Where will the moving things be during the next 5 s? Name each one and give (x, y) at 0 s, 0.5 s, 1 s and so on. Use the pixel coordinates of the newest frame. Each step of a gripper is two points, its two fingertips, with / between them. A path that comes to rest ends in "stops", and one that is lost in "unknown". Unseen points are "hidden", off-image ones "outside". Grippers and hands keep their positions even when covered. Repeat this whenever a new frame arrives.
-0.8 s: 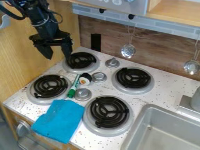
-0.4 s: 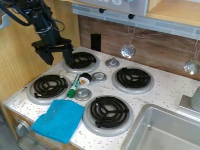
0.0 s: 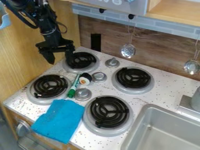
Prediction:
black robot gripper: (52, 64)/(70, 63) (53, 67)/(70, 67) (55, 71)/(70, 71) (58, 74)/(74, 74) (63, 75)/(77, 76) (66, 75)/(76, 76) (69, 75)/(75, 76) (69, 75)/(75, 75) (66, 74)/(76, 74) (64, 73)/(77, 74) (62, 75)/(78, 76)

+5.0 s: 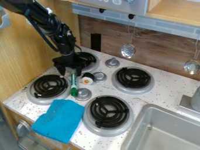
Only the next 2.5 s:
green and white marker: (74, 84) (74, 85) (74, 87) (73, 83) (75, 79) (84, 81)
black robot gripper: (62, 75)/(78, 76) (68, 78)/(81, 79) (72, 81)/(79, 81) (72, 76)/(79, 76) (73, 71)/(81, 72) (84, 73)/(92, 74)

